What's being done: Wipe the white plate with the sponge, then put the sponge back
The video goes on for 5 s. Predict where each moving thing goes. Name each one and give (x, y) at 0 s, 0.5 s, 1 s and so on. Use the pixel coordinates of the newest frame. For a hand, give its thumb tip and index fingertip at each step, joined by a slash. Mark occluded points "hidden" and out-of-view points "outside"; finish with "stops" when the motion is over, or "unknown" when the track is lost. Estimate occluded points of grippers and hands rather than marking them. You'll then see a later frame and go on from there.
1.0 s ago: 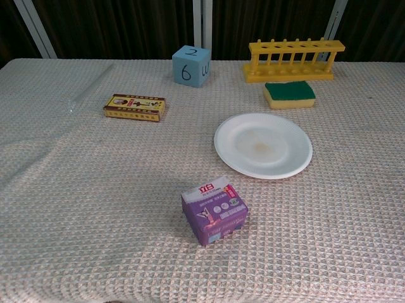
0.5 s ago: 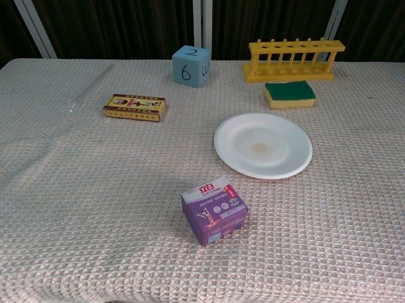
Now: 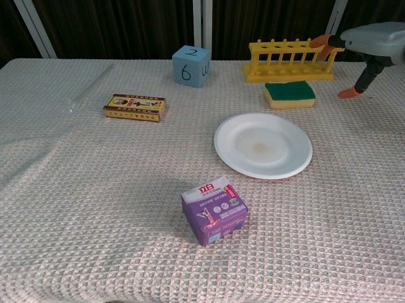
green and yellow sponge: (289, 95) (289, 95) (288, 95) (278, 92) (278, 108) (266, 126) (258, 136) (244, 146) (268, 133) (292, 108) (278, 136)
white plate: (263, 146) (263, 146) (263, 146) (263, 146) (263, 146) (263, 146) (263, 147) (262, 147) (281, 134) stops
five-fingered robot hand: (339, 95)/(311, 45) (302, 102)/(280, 69) (296, 104)/(278, 83) (288, 97)/(266, 83) (293, 105)/(265, 99) (282, 122)/(253, 117) (271, 133)/(241, 129) (260, 140)/(231, 132) (283, 128)/(256, 121) (307, 104)/(280, 94) (292, 133)/(263, 125)

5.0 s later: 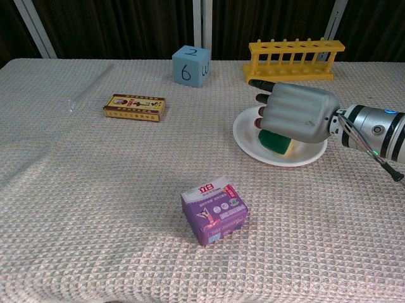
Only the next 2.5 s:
green and yellow sponge: (278, 136) (252, 117) (284, 77) (300, 90) (304, 97) (304, 97)
white plate: (280, 136) (266, 138) stops
five-fingered robot hand: (292, 133)/(263, 125) (270, 114)/(241, 104) (296, 80)/(277, 64) (310, 94)/(292, 76) (323, 108)/(286, 62) outside

